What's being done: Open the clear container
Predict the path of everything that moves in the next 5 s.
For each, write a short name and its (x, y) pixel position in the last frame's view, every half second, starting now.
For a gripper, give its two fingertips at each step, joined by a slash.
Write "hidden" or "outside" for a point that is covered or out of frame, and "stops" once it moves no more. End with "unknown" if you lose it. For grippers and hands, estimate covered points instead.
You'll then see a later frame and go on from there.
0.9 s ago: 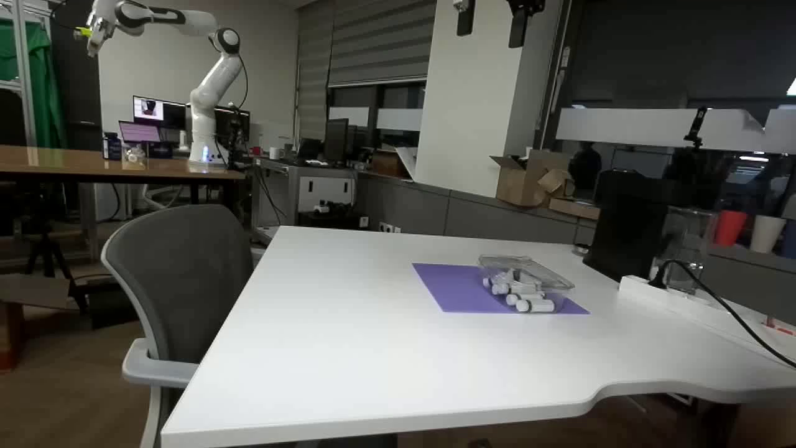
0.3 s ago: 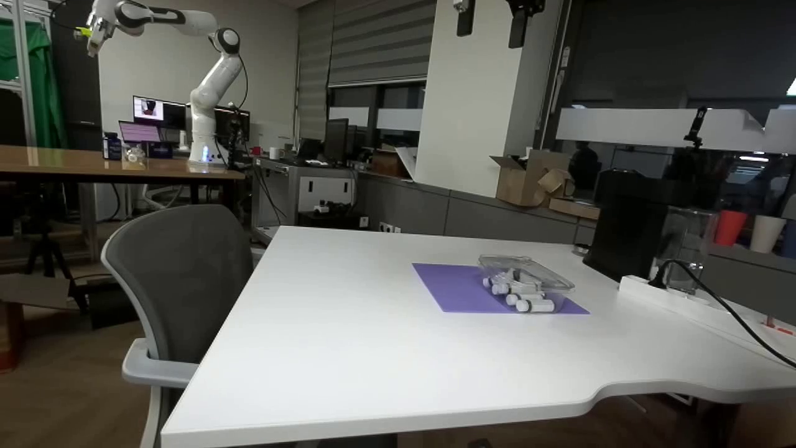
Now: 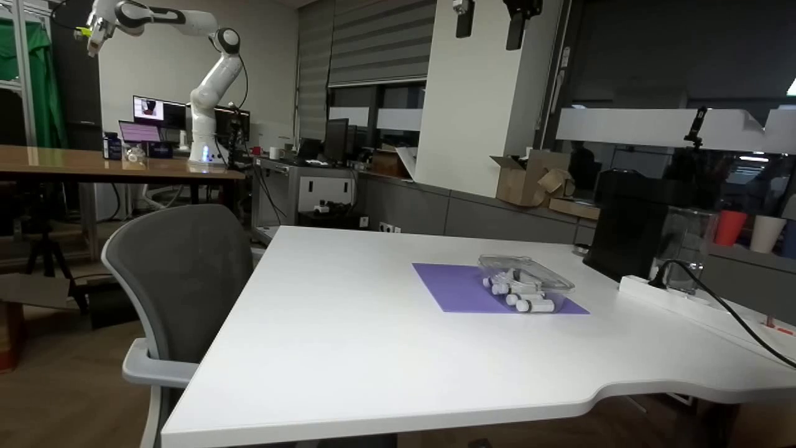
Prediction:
gripper: (510, 48)/(465, 36) (493, 124)/(467, 109) (506, 172)/(483, 159) (504, 169)/(480, 157) (529, 169)/(508, 158) (566, 189)/(549, 177) (554, 214)/(541, 195) (552, 218)/(538, 199) (551, 220)/(538, 201) (546, 239)/(537, 221) (540, 253)/(533, 236)

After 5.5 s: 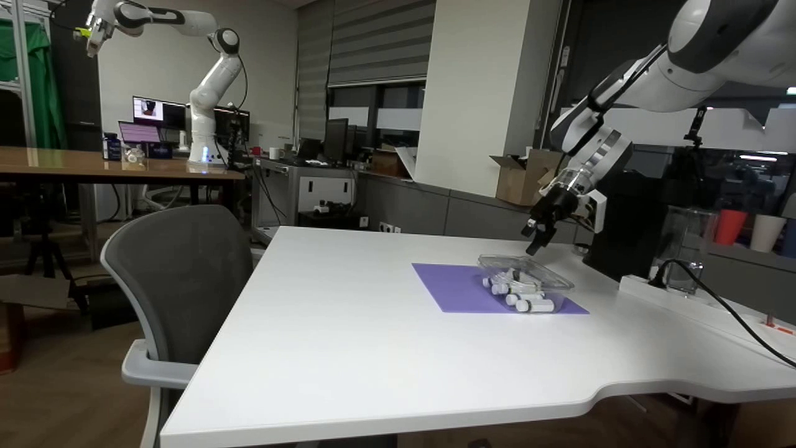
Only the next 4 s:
clear plastic container with hinged lid: (525, 284) (525, 284) (525, 284) (528, 286) (529, 286) (530, 273) (517, 278) (503, 284) (493, 289)
gripper: (529, 253)/(526, 237) (523, 256)/(520, 239) (523, 259)/(520, 242) (526, 257)/(525, 236) (530, 252)/(529, 228) (547, 233)/(549, 196) (533, 220)/(542, 179) (494, 228)/(504, 188) (464, 225)/(478, 191)

